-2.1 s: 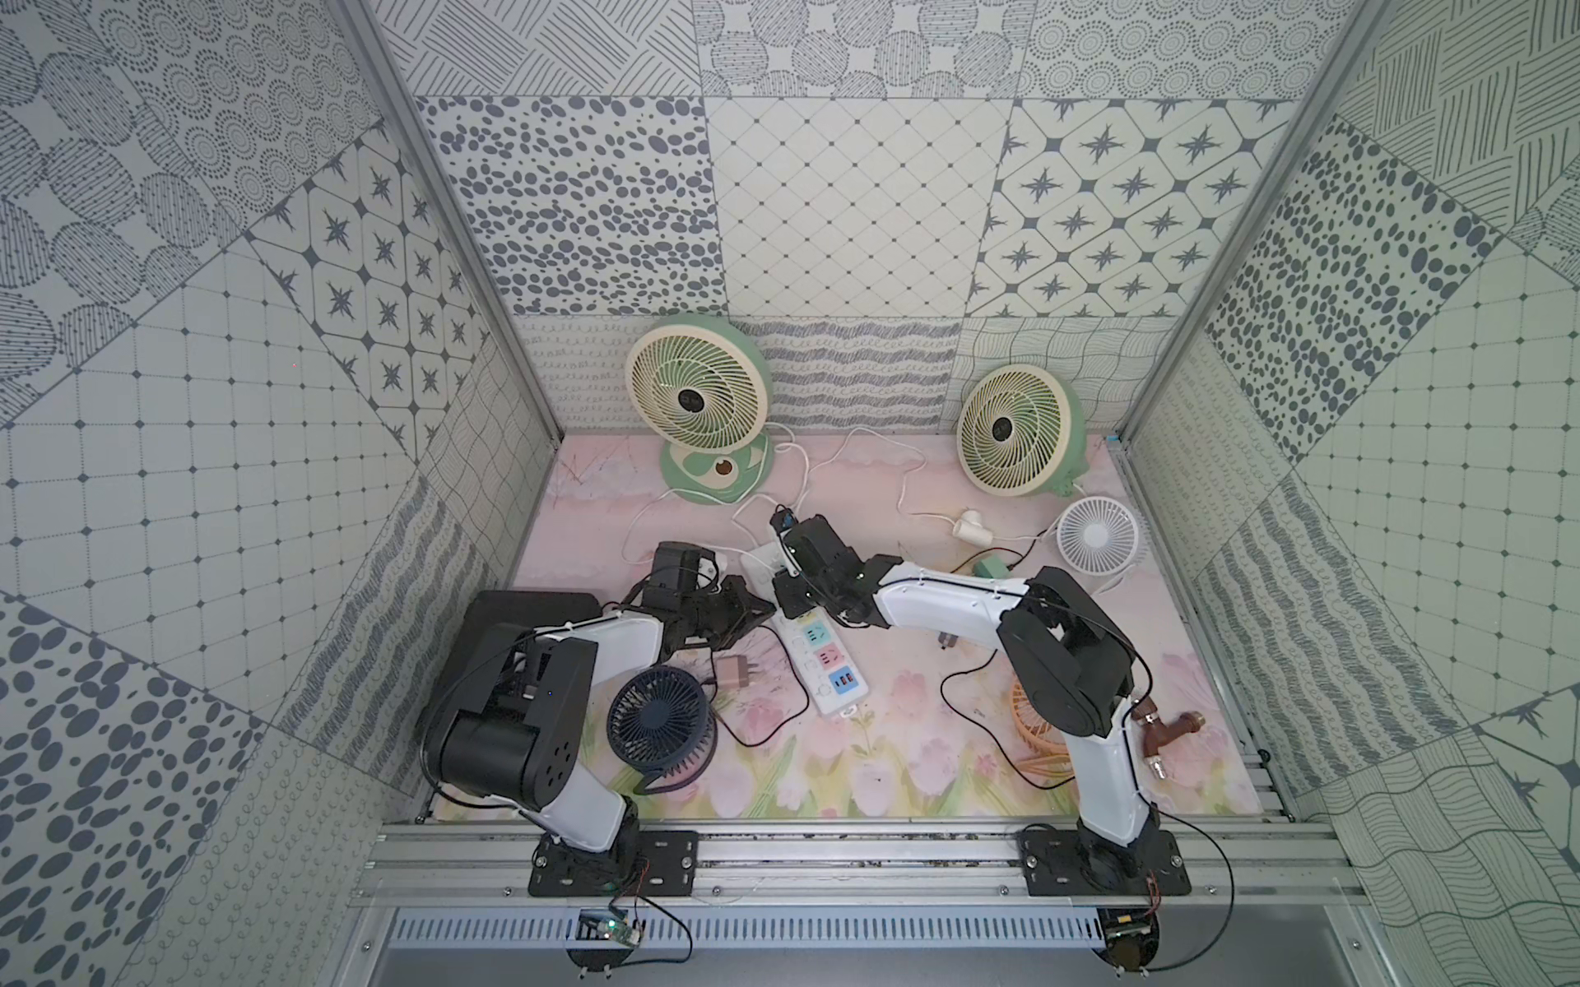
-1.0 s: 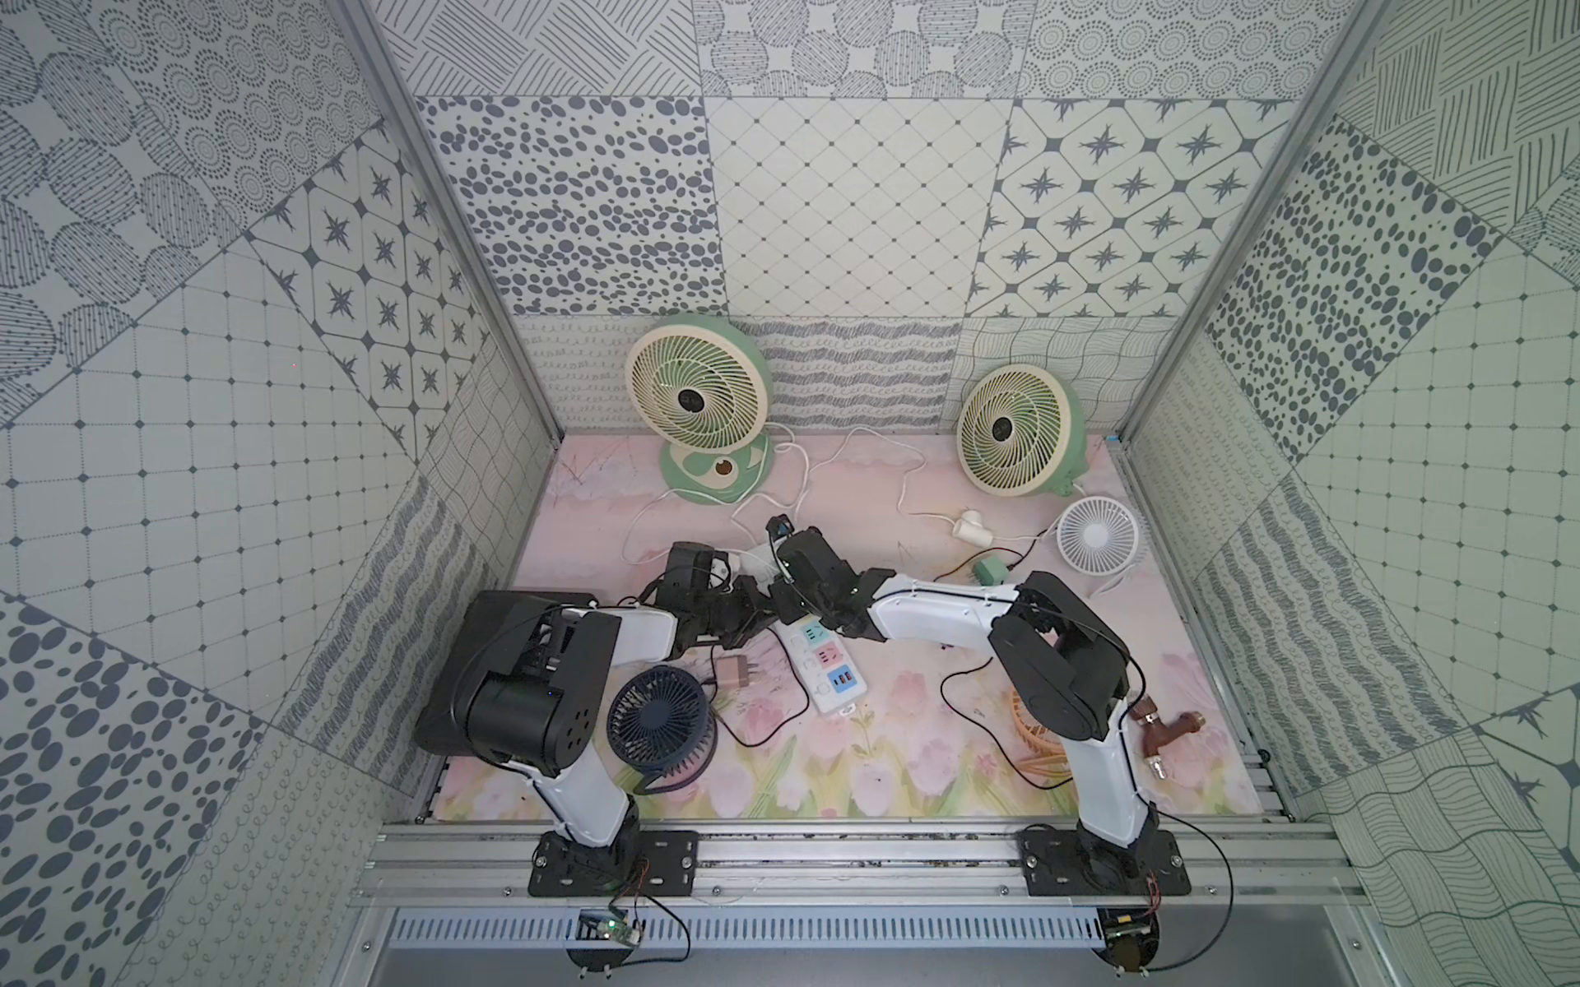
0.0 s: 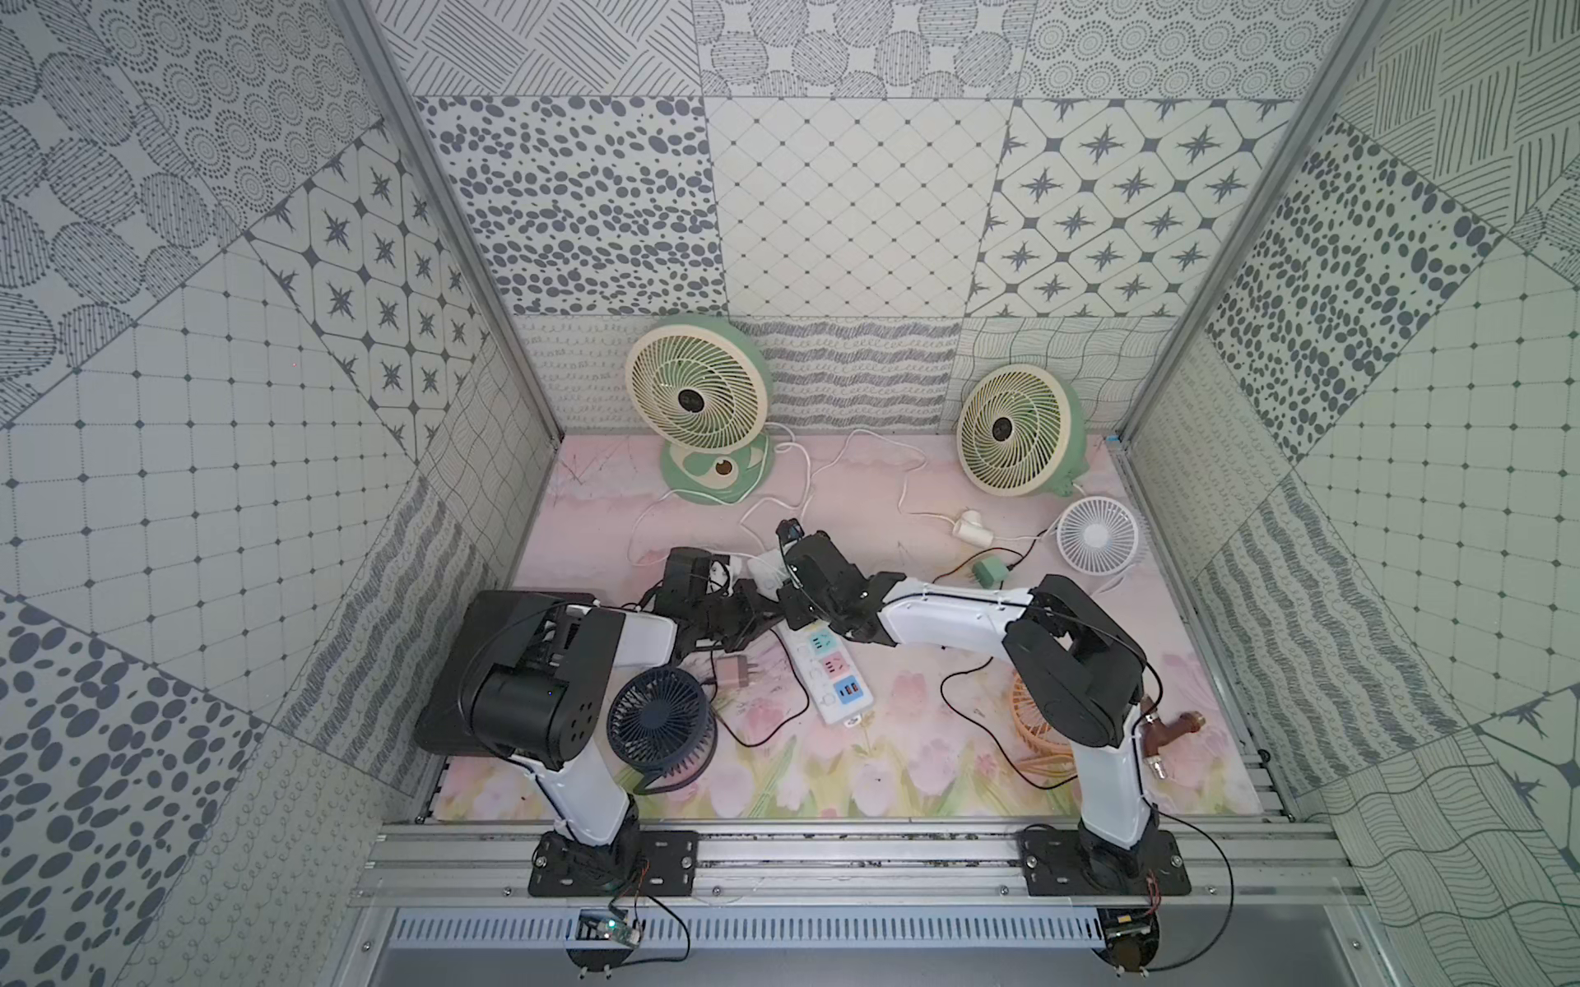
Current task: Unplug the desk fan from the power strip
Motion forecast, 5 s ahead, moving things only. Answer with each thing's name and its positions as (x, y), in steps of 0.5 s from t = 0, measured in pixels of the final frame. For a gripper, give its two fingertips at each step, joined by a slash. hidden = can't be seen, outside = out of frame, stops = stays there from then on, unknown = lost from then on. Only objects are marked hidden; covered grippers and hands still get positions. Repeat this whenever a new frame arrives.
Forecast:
white fan plug: (793, 600) (795, 600) (795, 600) (797, 600) (795, 602) (797, 601) (795, 602) (796, 601) (802, 590) (763, 555) (718, 553)
left gripper: (783, 614)/(778, 605) (783, 614)/(778, 605) (785, 614)/(780, 605) (785, 614)/(780, 605) (784, 614)/(779, 605) (786, 613)/(781, 605) (785, 612)/(780, 605) (785, 612)/(780, 605) (786, 614)/(781, 604) (763, 604)/(758, 594) (731, 607)/(726, 595)
right gripper: (795, 619)/(783, 595) (797, 619)/(787, 592) (799, 621)/(787, 594) (800, 622)/(789, 595) (797, 623)/(786, 597) (800, 621)/(789, 595) (797, 624)/(785, 597) (798, 623)/(786, 596) (805, 609)/(792, 580) (768, 572)/(753, 543) (726, 568)/(708, 548)

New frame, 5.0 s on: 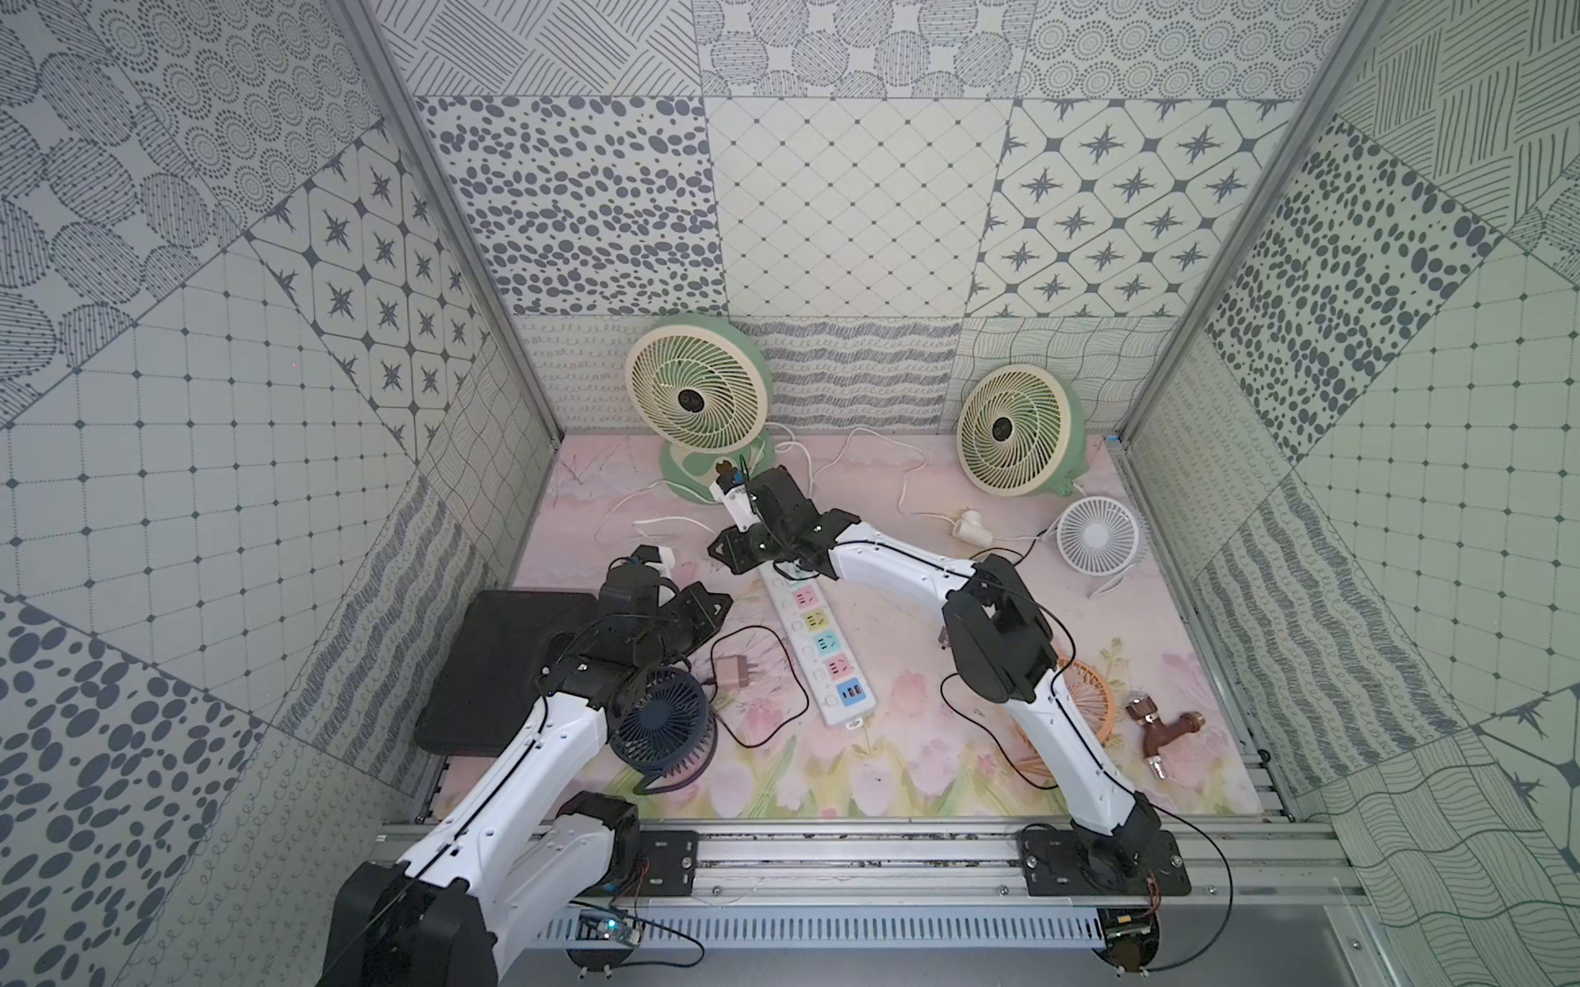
white fan plug: (718, 553) (714, 563) (731, 592) (731, 592) (731, 592) hidden hidden hidden hidden hidden hidden
left gripper: (731, 607)/(726, 595) (726, 612)/(721, 600) (738, 614)/(733, 602) (759, 614)/(754, 605) (770, 612)/(765, 605) (775, 606)/(770, 598) (778, 600)/(773, 590) stops
right gripper: (726, 568)/(708, 548) (723, 575)/(706, 555) (753, 572)/(736, 545) (794, 597)/(778, 567) (793, 595)/(780, 565) (789, 592)/(778, 564) (785, 590)/(775, 563) (780, 592)/(770, 568) stops

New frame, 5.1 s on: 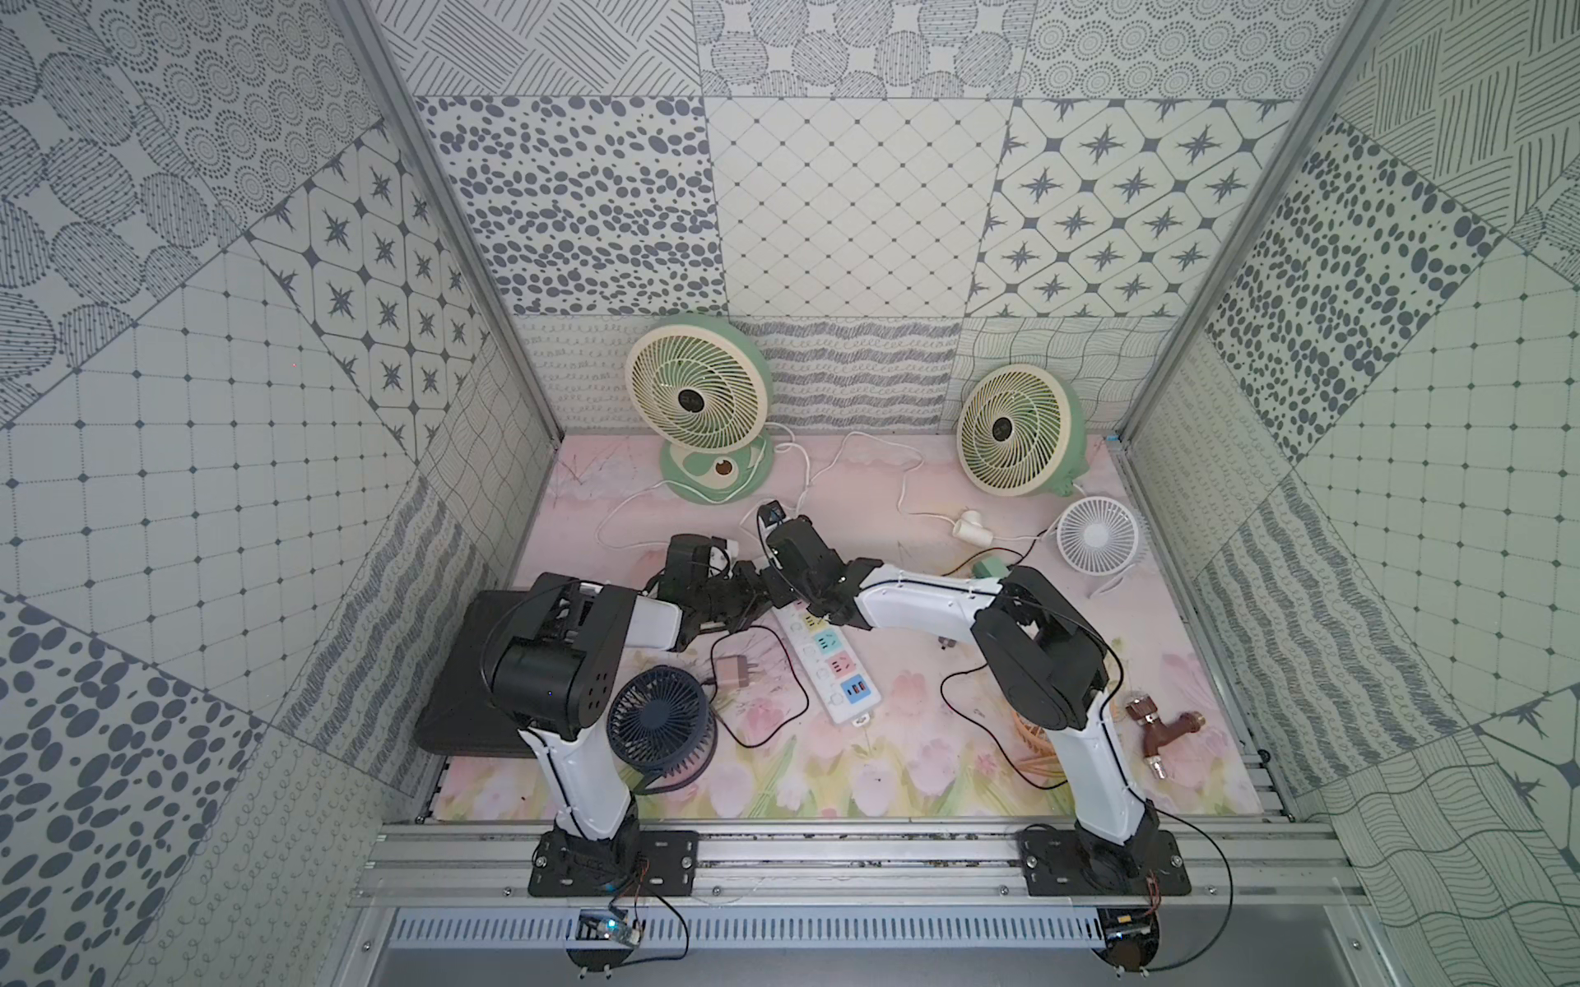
white fan plug: hidden hidden hidden hidden hidden hidden hidden (815, 554) (874, 497) (885, 517) (877, 553)
left gripper: (778, 595)/(773, 585) (780, 595)/(775, 585) (781, 595)/(776, 585) (782, 595)/(777, 585) (783, 595)/(778, 585) (783, 595)/(778, 585) (784, 594)/(779, 585) (785, 591)/(780, 583) (777, 588)/(772, 578) (759, 576)/(754, 565) (733, 580)/(730, 558)
right gripper: (773, 600)/(763, 577) (779, 598)/(769, 573) (782, 597)/(772, 572) (784, 597)/(774, 570) (785, 599)/(775, 572) (789, 598)/(779, 571) (788, 597)/(778, 572) (816, 570)/(808, 543) (873, 510)/(869, 483) (886, 506)/(883, 479) (917, 510)/(913, 479)

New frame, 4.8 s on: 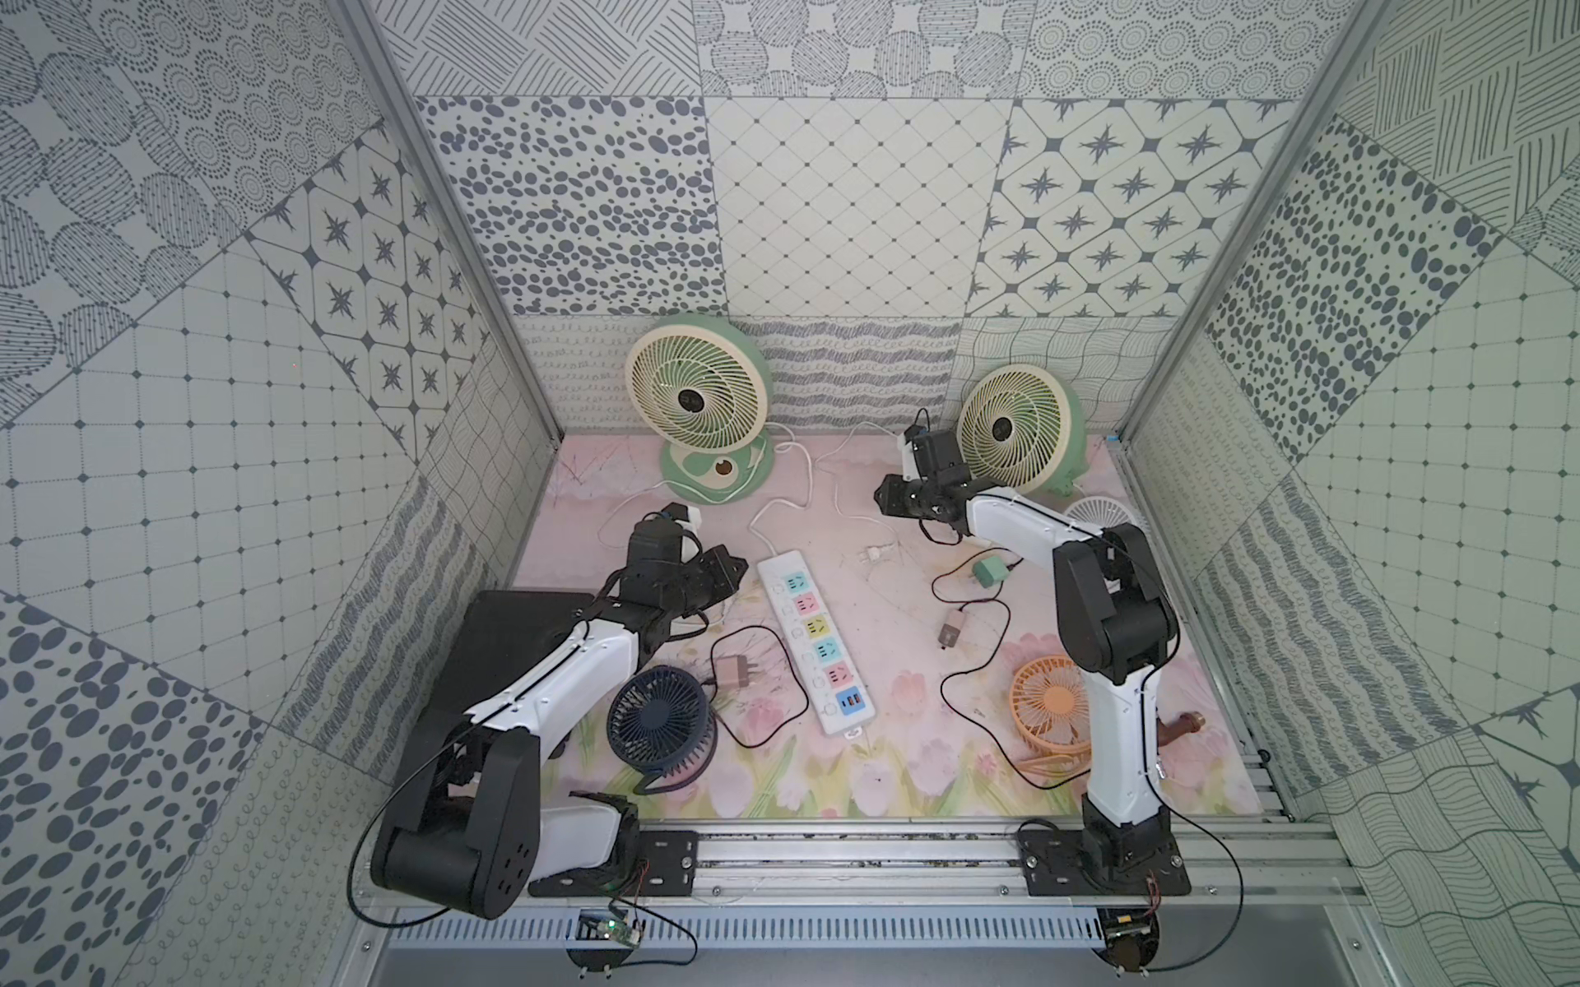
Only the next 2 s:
left gripper: (746, 570)/(741, 558) (714, 595)/(714, 558) (715, 614)/(714, 577) stops
right gripper: (881, 513)/(879, 484) (970, 506)/(965, 471) (1015, 572)/(1016, 539) (1022, 586)/(1024, 552) (1012, 597)/(1013, 559)

